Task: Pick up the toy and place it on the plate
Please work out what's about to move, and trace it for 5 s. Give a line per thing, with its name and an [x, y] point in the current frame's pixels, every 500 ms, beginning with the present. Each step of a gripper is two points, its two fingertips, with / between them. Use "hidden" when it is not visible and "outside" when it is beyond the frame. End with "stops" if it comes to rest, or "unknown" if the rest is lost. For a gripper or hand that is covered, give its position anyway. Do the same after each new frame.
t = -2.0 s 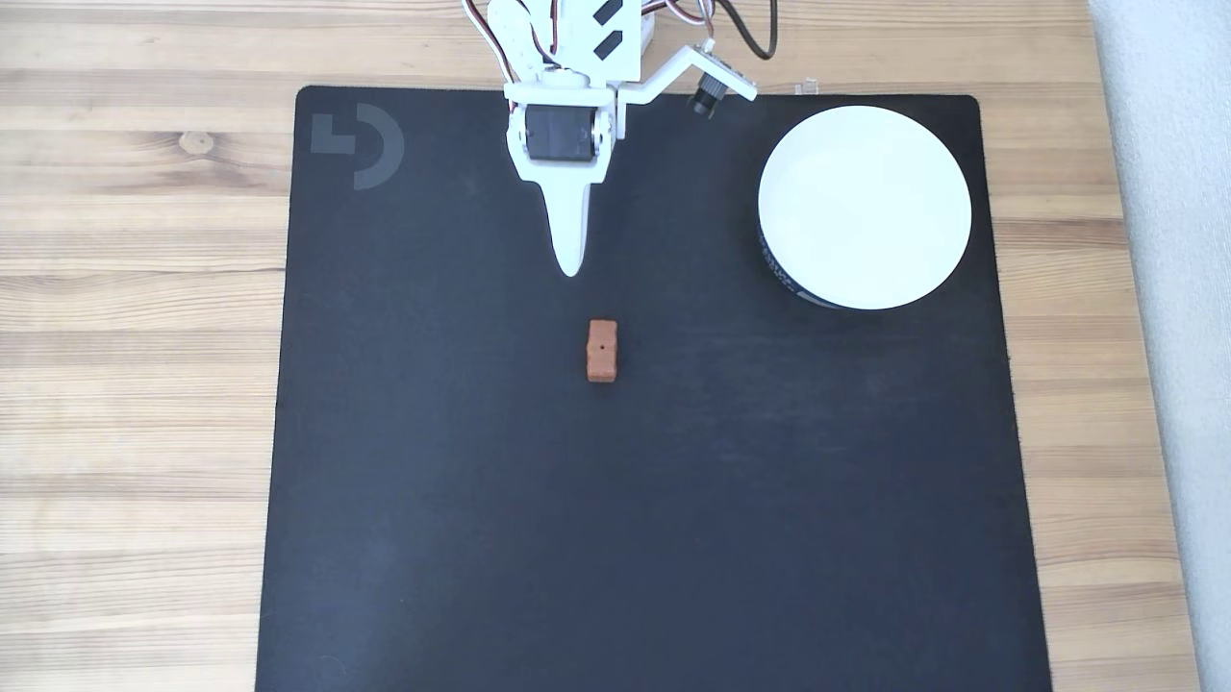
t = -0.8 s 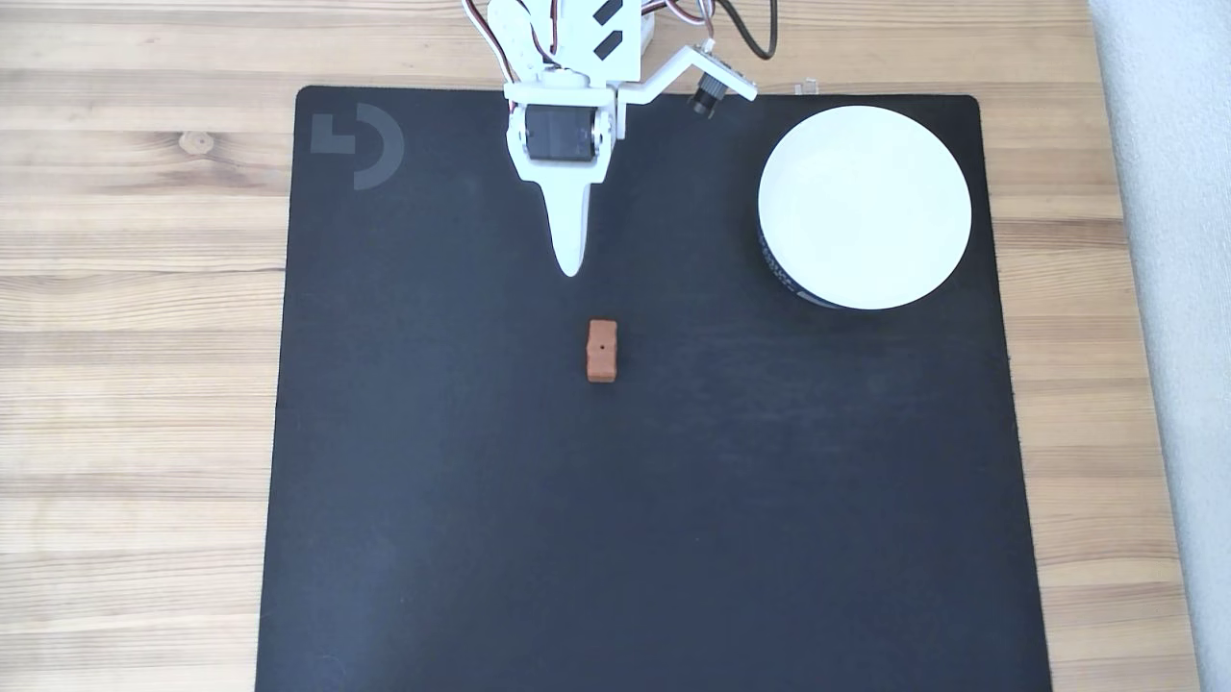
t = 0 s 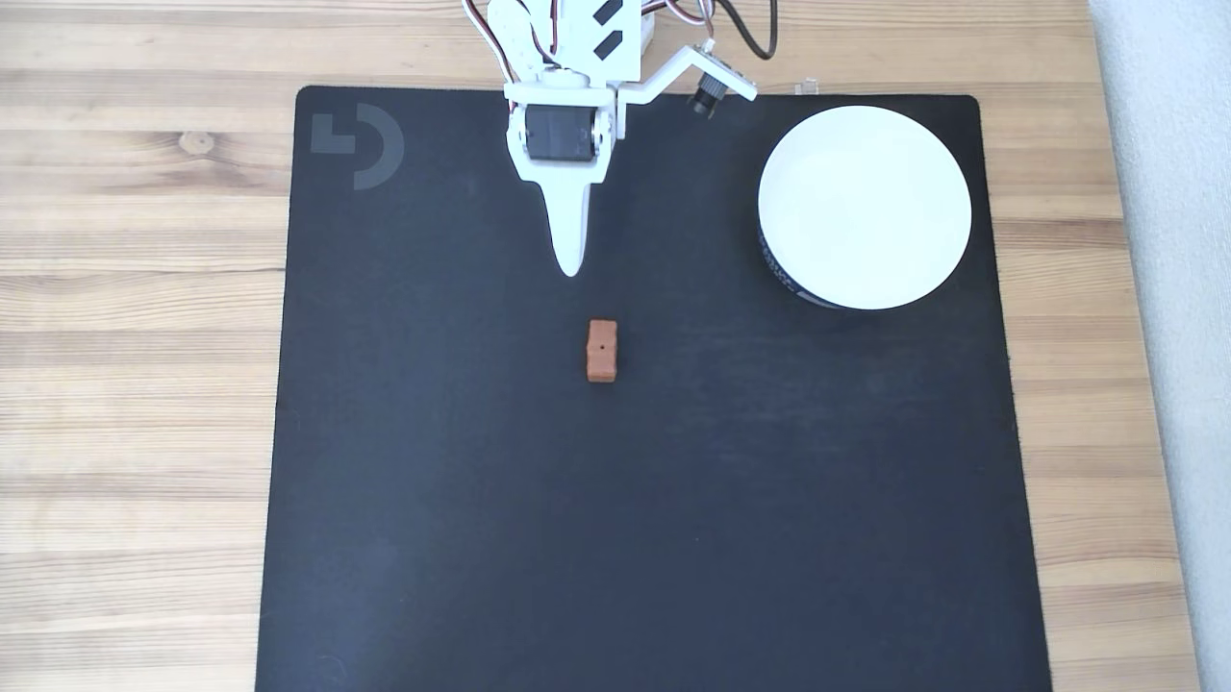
gripper: [571, 274]/[571, 274] [571, 274]/[571, 274] [571, 274]/[571, 274] [571, 274]/[571, 274] [569, 273]/[569, 274] [567, 273]/[567, 273] [572, 255]/[572, 255] [572, 300]/[572, 300] [576, 353]/[576, 353] [603, 345]/[603, 345] [602, 329]/[602, 329]

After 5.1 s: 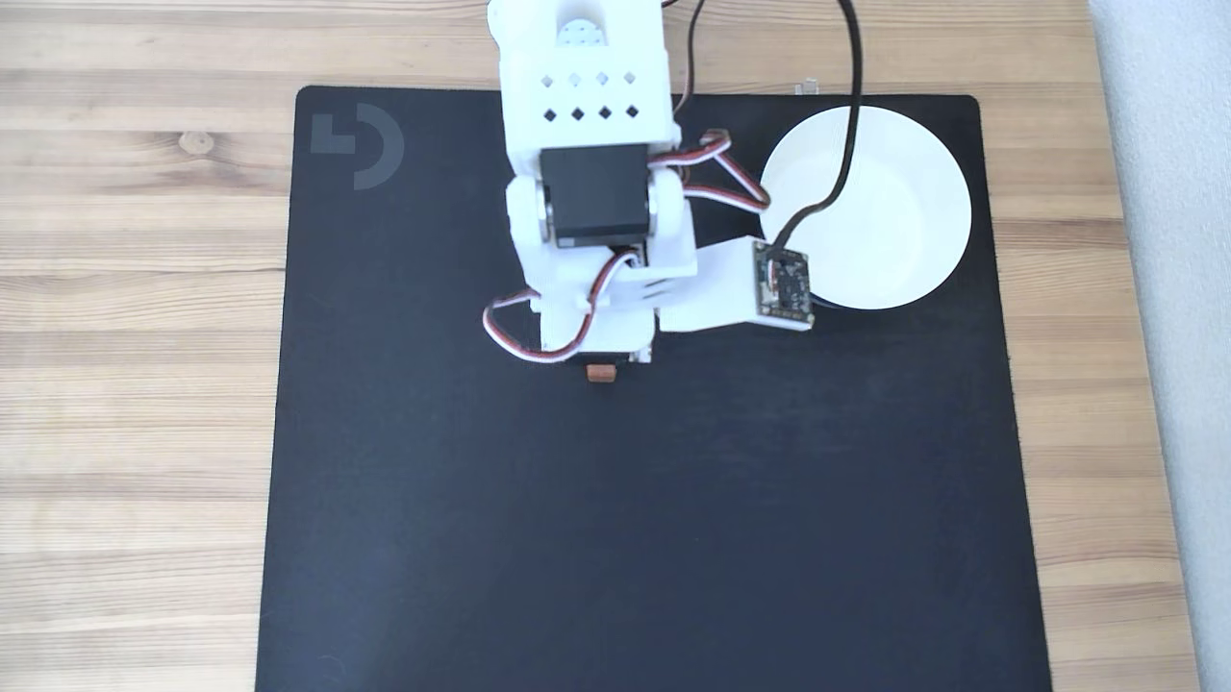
gripper: [599, 329]/[599, 329] [600, 319]/[592, 415] [601, 319]/[588, 415] [607, 313]/[539, 384] [614, 352]/[517, 379] [641, 368]/[541, 374] [645, 352]/[549, 359] [638, 339]/[545, 345] [634, 347]/[547, 352] [634, 349]/[548, 354] [632, 355]/[620, 354]

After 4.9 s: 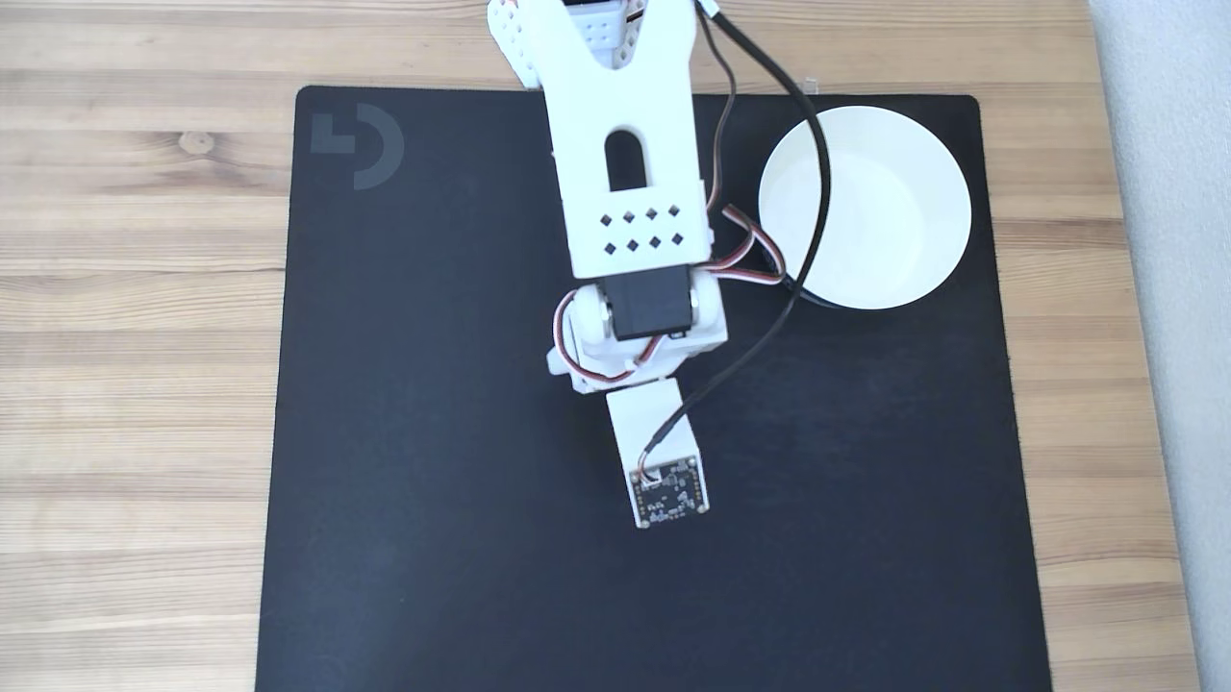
brown toy block: hidden hidden hidden [671, 377] [849, 231] [880, 160] [845, 155] [826, 195] [814, 251] [819, 258] [821, 261]
gripper: [635, 350]/[589, 351] [633, 355]/[624, 355] [648, 399]/[639, 401] [699, 386]/[690, 392] [900, 232]/[895, 241] [923, 161]/[921, 168] [866, 164]/[865, 170] [864, 167]/[861, 186] [874, 168]/[865, 211] [774, 246]/[774, 246] [566, 293]/[566, 293]

